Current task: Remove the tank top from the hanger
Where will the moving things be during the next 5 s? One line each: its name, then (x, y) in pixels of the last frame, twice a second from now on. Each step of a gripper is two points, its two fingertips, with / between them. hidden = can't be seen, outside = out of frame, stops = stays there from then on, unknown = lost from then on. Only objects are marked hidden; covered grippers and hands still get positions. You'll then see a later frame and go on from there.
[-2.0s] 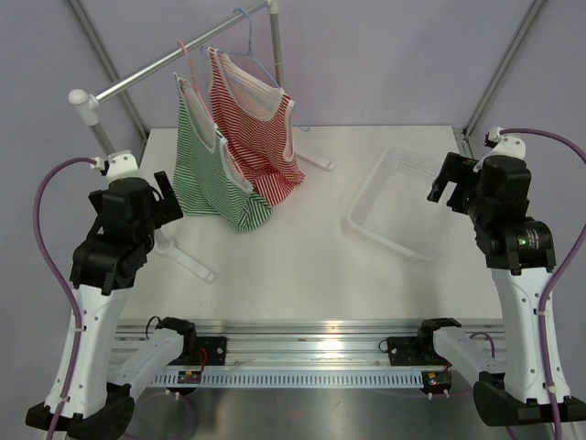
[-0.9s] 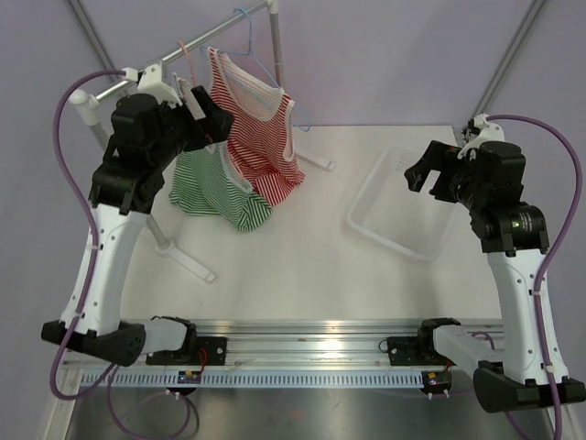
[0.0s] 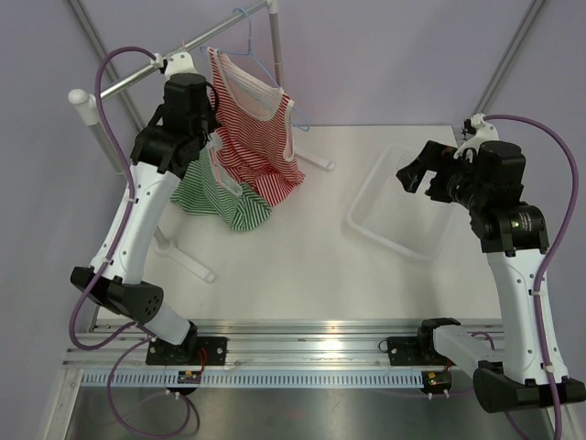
green striped tank top: (212, 173) (213, 171) (214, 171) (221, 190) (240, 216) (255, 229) (255, 229) (254, 228) (254, 226) (255, 224) (264, 214)
pink hanger: (202, 118) (201, 114) (200, 107) (201, 148) (235, 193) (251, 202) (253, 199) (253, 196) (252, 193) (252, 192) (262, 183)
robot's left gripper: (203, 114)/(203, 114) (201, 106)/(201, 106) (200, 106)/(201, 106) (194, 144)/(195, 144) (241, 197)/(241, 197) (255, 198)/(255, 198) (258, 195)/(258, 195) (258, 193)/(258, 193) (256, 189)/(256, 189) (256, 189)/(257, 189) (259, 185)/(259, 185)
robot's right gripper: (399, 173)/(431, 179) (398, 170)/(429, 177) (394, 165)/(424, 172) (370, 149)/(392, 156) (296, 169)/(314, 169) (289, 168)/(306, 166) (293, 168)/(312, 166) (296, 165)/(309, 164) (296, 169)/(309, 167) (304, 165)/(304, 165) (332, 149)/(332, 149)

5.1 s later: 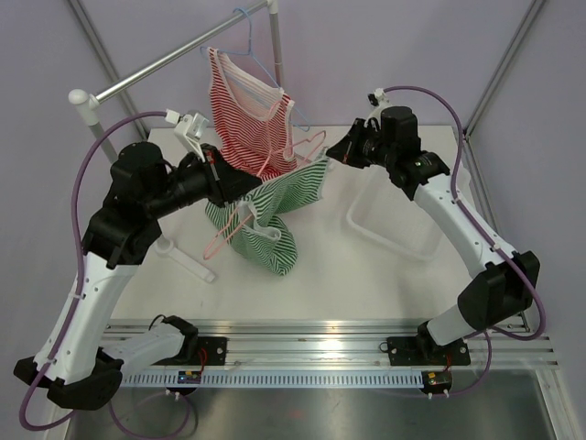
green striped tank top: (266, 211) (268, 206) (280, 211) (286, 245) stops
pink hanger: (266, 180) (283, 93) (299, 45) (273, 56) (197, 134) (192, 156) (183, 118) (181, 120) (186, 122) (183, 119) (181, 119)
robot's left gripper: (260, 179)/(261, 179) (278, 84)/(278, 84) (294, 48)/(294, 48) (264, 63)/(264, 63) (199, 160)/(199, 160) (207, 143)/(207, 142) (188, 109)/(189, 109) (185, 124)/(186, 124) (170, 134)/(199, 109) (149, 150)/(186, 139) (134, 169)/(176, 161)
robot's right gripper: (330, 152)/(330, 152) (312, 136)/(312, 136) (317, 210)/(317, 210) (321, 220)/(321, 220) (294, 191)/(320, 180) (298, 178)/(327, 167) (298, 192)/(325, 181) (295, 198)/(321, 186) (275, 227)/(299, 211) (284, 243)/(305, 227) (294, 239)/(294, 239)

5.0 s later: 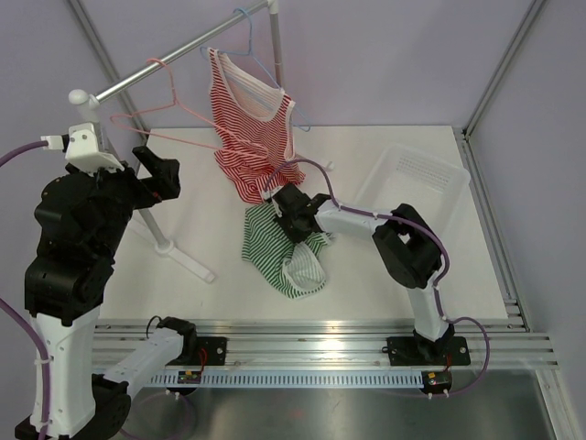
green striped tank top: (286, 245) (293, 206) (337, 157) (401, 168) (397, 192) stops
red striped tank top: (255, 134) (256, 134) (256, 135) (256, 135) (256, 135) (256, 135) (256, 135) (256, 138) (256, 144) (253, 150) (249, 162)
blue hanger: (254, 75) (254, 75) (254, 75) (254, 75) (254, 75) (254, 75) (254, 75) (253, 76) (252, 77) (246, 80) (239, 97)
robot's left gripper: (135, 168)/(176, 160) (123, 171)/(167, 163) (106, 161)/(151, 150) (129, 144)/(173, 137) (161, 118)/(203, 115) (226, 88)/(268, 85) (253, 88)/(290, 80) (252, 80)/(266, 73) (257, 72)/(257, 72) (254, 60)/(254, 60) (241, 81)/(241, 81)
robot's right gripper: (294, 239)/(294, 239) (294, 178)/(294, 178) (363, 111)/(363, 111) (419, 137)/(419, 137) (420, 183)/(423, 183) (401, 173)/(433, 183) (390, 179)/(420, 193) (373, 193)/(400, 203) (369, 193)/(396, 203) (369, 185)/(397, 194) (366, 166)/(393, 174)

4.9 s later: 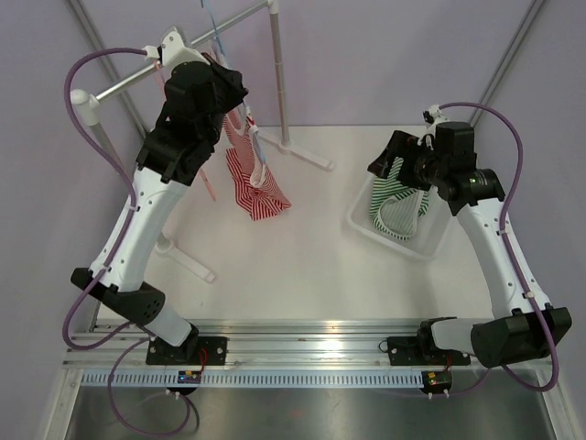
red striped tank top: (247, 156) (258, 188) (264, 202) (266, 204) (268, 204) (272, 202) (273, 224) (285, 237) stops
blue hanger: (235, 87) (257, 141) (268, 166) (270, 170) (269, 170) (272, 159) (290, 73) (266, 87) (246, 91) (225, 96) (225, 98)
robot's left gripper: (238, 75)/(238, 74) (259, 140)/(259, 140) (271, 162)/(271, 161) (275, 167)/(275, 167) (272, 167)/(272, 167) (273, 160)/(273, 160) (293, 65)/(293, 65) (265, 94)/(265, 94) (235, 95)/(235, 95) (223, 91)/(224, 91) (215, 106)/(242, 84)
robot's right gripper: (369, 168)/(397, 176) (322, 148)/(340, 153) (294, 150)/(310, 152) (290, 141)/(306, 143) (303, 135)/(303, 135) (325, 125)/(325, 125) (298, 148)/(298, 148) (292, 187)/(315, 179) (291, 171)/(317, 164) (292, 189)/(316, 181) (283, 215)/(309, 204)

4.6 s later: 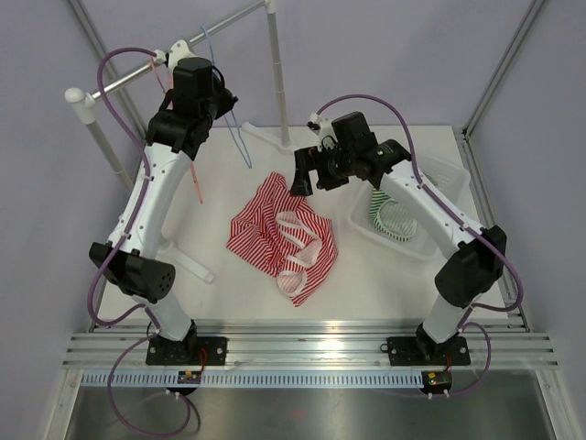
green striped tank top: (400, 195) (400, 195) (400, 195) (400, 195) (400, 197) (400, 200) (400, 202) (400, 203) (400, 204) stops
red striped tank top: (284, 239) (284, 239) (286, 235) (293, 222) (374, 149) (405, 162) (415, 145) (426, 169) (418, 190) (413, 202) (415, 202)
robot's left gripper: (226, 94)/(227, 94) (210, 107)/(238, 85) (173, 109)/(207, 93) (111, 155)/(154, 141) (106, 176)/(151, 163) (113, 177)/(159, 166) (119, 177)/(164, 167) (120, 176)/(165, 167) (119, 179)/(164, 169) (103, 184)/(149, 171) (113, 197)/(157, 183)
robot's right gripper: (292, 193)/(317, 186) (280, 224)/(305, 211) (290, 237)/(299, 230) (308, 197)/(308, 196) (380, 111)/(380, 111) (423, 130)/(423, 130) (457, 89)/(458, 89) (481, 85)/(481, 85) (436, 143)/(436, 143) (400, 198)/(403, 199) (401, 143)/(432, 155)

